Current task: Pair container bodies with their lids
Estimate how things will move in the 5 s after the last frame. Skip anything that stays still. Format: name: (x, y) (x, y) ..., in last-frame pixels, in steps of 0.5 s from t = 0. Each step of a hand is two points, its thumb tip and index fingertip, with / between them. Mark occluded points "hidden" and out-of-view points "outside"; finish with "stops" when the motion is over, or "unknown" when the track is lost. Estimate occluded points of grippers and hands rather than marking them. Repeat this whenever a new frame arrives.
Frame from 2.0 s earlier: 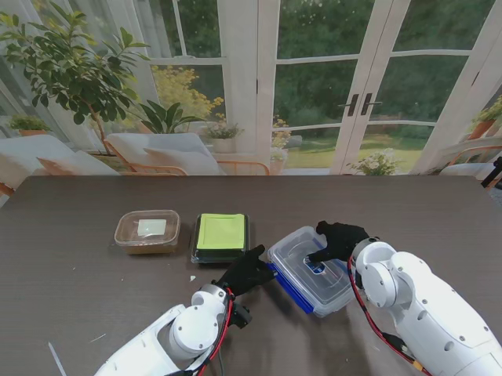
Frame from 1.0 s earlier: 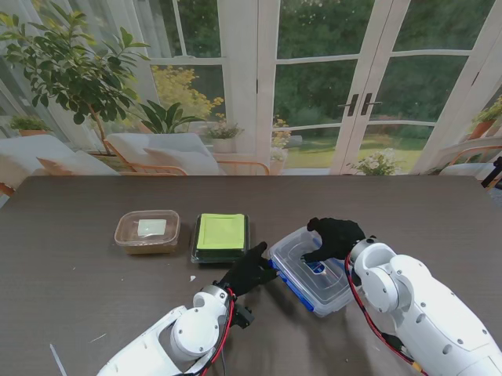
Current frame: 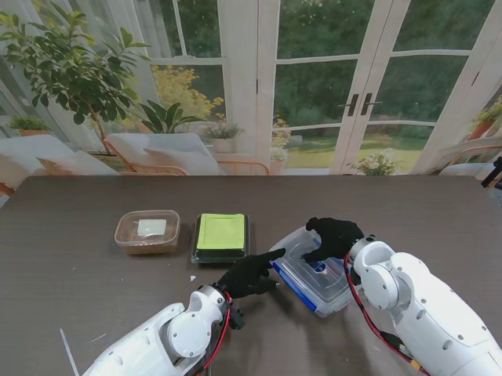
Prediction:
left hand: (278, 284)/(284, 251) (277, 285)/(289, 253) (277, 283)/(291, 254) (276, 280)/(292, 255) (275, 283)/(293, 257) (274, 288)/(295, 259) (271, 293)/(293, 260) (269, 291)/(287, 262) (266, 286)/(271, 268) (271, 283)/(270, 267) (278, 280)/(273, 266)
right hand: (302, 258)/(307, 228) (303, 260)/(308, 229) (304, 262)/(308, 229) (306, 265)/(310, 229) (307, 266)/(309, 230) (307, 267)/(309, 230) (306, 265)/(309, 229) (305, 258)/(310, 224) (301, 261)/(306, 236) (299, 262)/(302, 243) (299, 262)/(303, 244)

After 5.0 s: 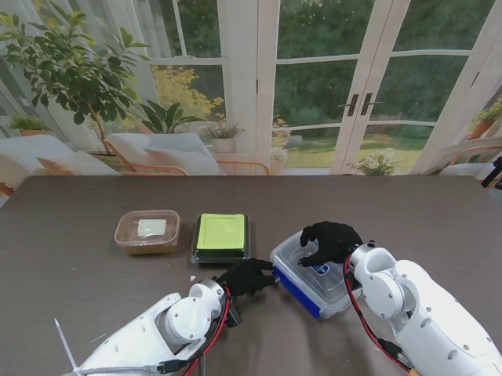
left hand: (278, 280)/(273, 266) (278, 276)/(272, 268) (272, 271)/(267, 267) (275, 274)/(272, 267) (278, 280)/(272, 266) (281, 277)/(271, 264) (282, 271)/(269, 266) (278, 269)/(269, 274) (276, 271)/(273, 283) (275, 277)/(266, 279) (282, 271)/(267, 285)

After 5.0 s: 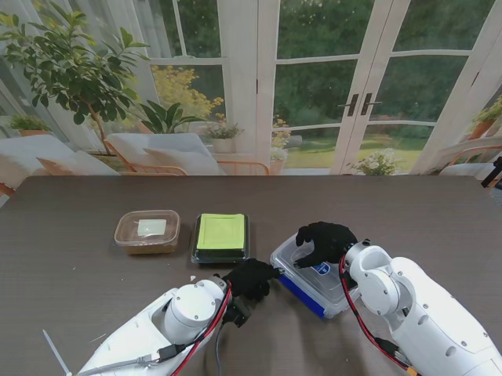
left hand: (282, 271)/(267, 285) (283, 268)/(269, 286) (276, 265)/(272, 277) (276, 269)/(278, 284) (280, 269)/(282, 280) (282, 269)/(284, 280) (281, 266)/(282, 280) (280, 263)/(282, 279) (279, 260)/(282, 278) (279, 258)/(282, 277) (280, 253)/(283, 273)
right hand: (295, 264)/(298, 244) (295, 263)/(298, 244) (294, 262)/(297, 243) (293, 262)/(297, 243) (293, 262)/(297, 243) (294, 262)/(297, 244) (295, 263)/(296, 244) (296, 262)/(295, 244) (302, 259)/(295, 244) stops

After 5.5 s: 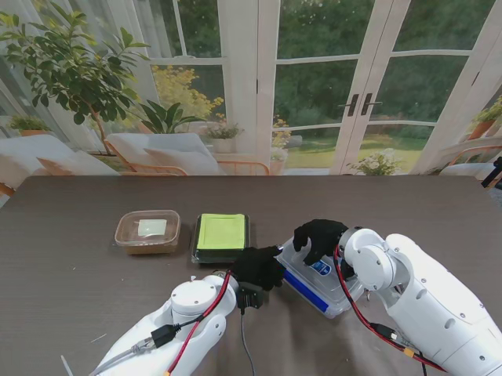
clear plastic container with blue latches: (320, 273) (320, 273) (320, 273) (320, 273) (320, 273) (320, 273) (320, 273) (316, 270) (310, 265) (299, 266) (288, 272)
left hand: (281, 248)/(284, 270) (291, 235)/(293, 248) (281, 249)/(281, 258) (279, 259)/(279, 271) (282, 272)/(277, 285) (288, 273)/(281, 285) (295, 271)/(284, 284) (295, 264)/(282, 276) (293, 256)/(279, 267) (285, 252)/(269, 261) (276, 254)/(259, 261)
right hand: (305, 262)/(296, 249) (304, 262)/(296, 249) (301, 261)/(298, 239) (310, 255)/(310, 234) (332, 258)/(340, 240) (339, 264)/(349, 251) (338, 270)/(348, 255) (334, 276)/(344, 259) (328, 282)/(339, 264) (318, 292)/(328, 273) (308, 301)/(317, 280)

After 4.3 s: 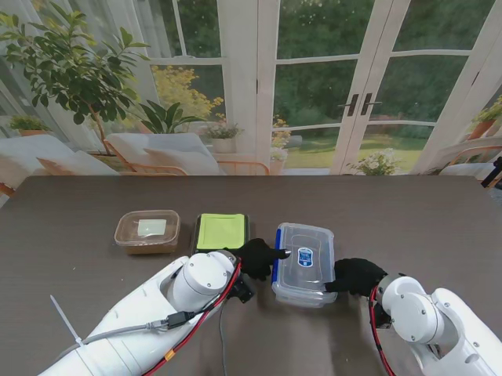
clear plastic container with blue latches: (304, 264) (288, 270) (289, 274) (284, 277) (279, 280) (276, 281) (275, 281) (276, 280) (276, 278) (275, 277) (273, 275)
left hand: (289, 252)/(274, 262) (275, 251)/(259, 259) (277, 259)/(260, 265) (271, 272)/(254, 272) (264, 280)/(248, 277) (257, 286)/(243, 281) (254, 284)/(239, 281) (257, 279)/(242, 273) (262, 273)/(247, 263) (265, 268)/(250, 254) (264, 263)/(250, 248)
right hand: (323, 287)/(334, 269) (307, 302)/(316, 280) (311, 299)/(320, 280) (308, 300)/(316, 281) (306, 300)/(313, 282) (305, 301)/(310, 283) (306, 301)/(311, 285) (304, 303)/(310, 286) (301, 304)/(309, 285) (297, 305)/(305, 285) (293, 306)/(301, 286)

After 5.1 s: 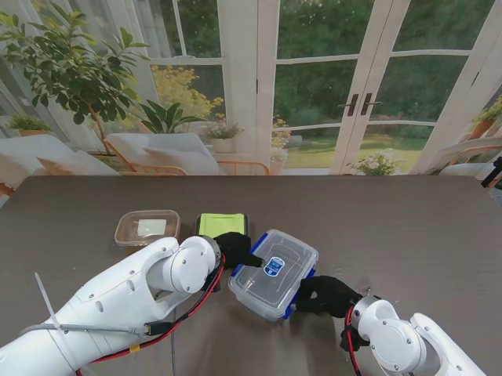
left hand: (264, 262)/(250, 247) (255, 261)/(244, 241) (263, 254)/(254, 236) (270, 264)/(272, 242) (267, 280)/(278, 247) (267, 283)/(278, 248) (270, 284)/(283, 248) (279, 289)/(301, 258) (282, 292)/(301, 266) stops
right hand: (293, 306)/(300, 287) (292, 305)/(298, 287) (301, 299)/(306, 282) (309, 291)/(316, 280) (308, 276)/(316, 266) (308, 268)/(317, 260) (307, 267)/(317, 260) (308, 266)/(318, 260) (306, 265)/(317, 259) (304, 262)/(317, 264) (303, 259)/(317, 269)

